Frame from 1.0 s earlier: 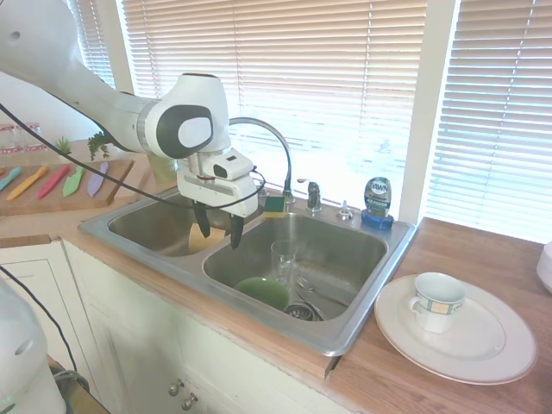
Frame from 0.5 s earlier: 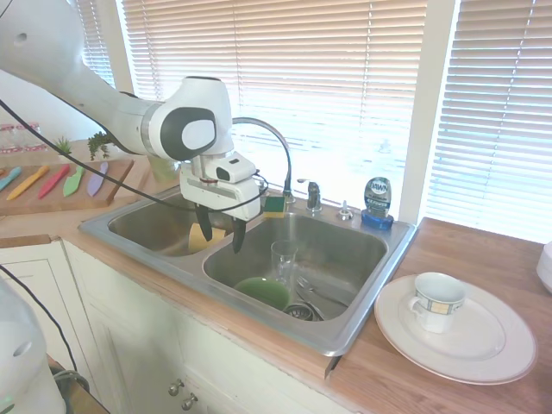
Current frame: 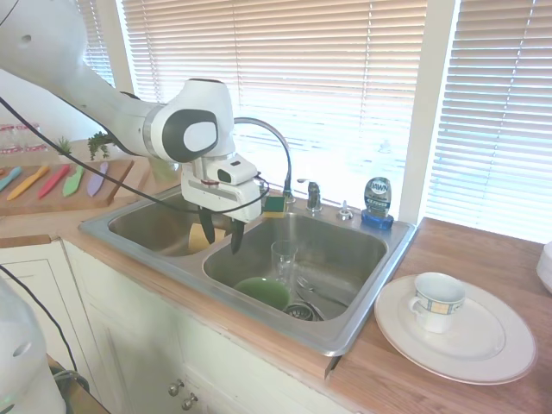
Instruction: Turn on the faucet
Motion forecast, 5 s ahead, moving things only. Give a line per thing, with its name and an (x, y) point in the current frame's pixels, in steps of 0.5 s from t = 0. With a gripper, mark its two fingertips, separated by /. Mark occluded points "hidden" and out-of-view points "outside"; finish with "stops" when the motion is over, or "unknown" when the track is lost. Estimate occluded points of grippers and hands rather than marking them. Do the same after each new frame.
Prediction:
gripper: (238, 253)/(214, 242) (237, 250)/(223, 244) (259, 225)/(256, 224) (289, 204)/(289, 204) (298, 198)/(298, 198) (304, 189)/(304, 189) (309, 173)/(309, 173) (307, 171)/(307, 171) (286, 213)/(286, 213) (258, 235)/(258, 235) (231, 253)/(231, 253)

